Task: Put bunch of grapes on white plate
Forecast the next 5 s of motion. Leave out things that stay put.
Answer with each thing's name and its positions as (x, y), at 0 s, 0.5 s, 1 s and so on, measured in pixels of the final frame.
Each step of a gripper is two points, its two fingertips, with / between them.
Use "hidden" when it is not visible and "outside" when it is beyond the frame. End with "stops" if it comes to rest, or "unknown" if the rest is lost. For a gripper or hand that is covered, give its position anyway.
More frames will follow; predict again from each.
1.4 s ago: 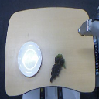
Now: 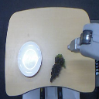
bunch of dark grapes: (58, 67) (58, 67) (58, 67) (58, 67) (58, 67) (57, 68) (57, 68) (57, 68) (56, 69) (56, 68) (57, 66)
grey robot gripper: (72, 51)/(85, 52) (65, 55)/(78, 56) (59, 60)/(72, 60) (53, 64)/(66, 64) (52, 66)/(64, 66) (52, 67)/(63, 66) (53, 67)/(62, 67) (53, 67)/(61, 67) (54, 67)/(58, 67) (54, 66)/(58, 66) (55, 64)/(59, 64)

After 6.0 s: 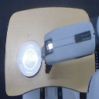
bunch of dark grapes: (49, 59) (38, 58) (32, 57) (30, 58) (30, 59) (31, 60) (31, 60) stops
grey robot gripper: (47, 58)/(51, 58) (35, 56)/(39, 56) (30, 55)/(34, 55) (28, 57)/(32, 56) (29, 58)/(33, 57) (29, 58)/(33, 58) (28, 59)/(33, 59) (26, 59)/(34, 59) (24, 59)/(35, 58) (22, 57)/(35, 57) (18, 51)/(31, 51)

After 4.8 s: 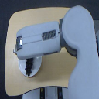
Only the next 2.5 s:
grey robot gripper: (20, 55)/(33, 55) (17, 45)/(31, 46) (19, 36)/(34, 37) (37, 34)/(51, 36) (57, 31)/(71, 32) (67, 29)/(82, 31)

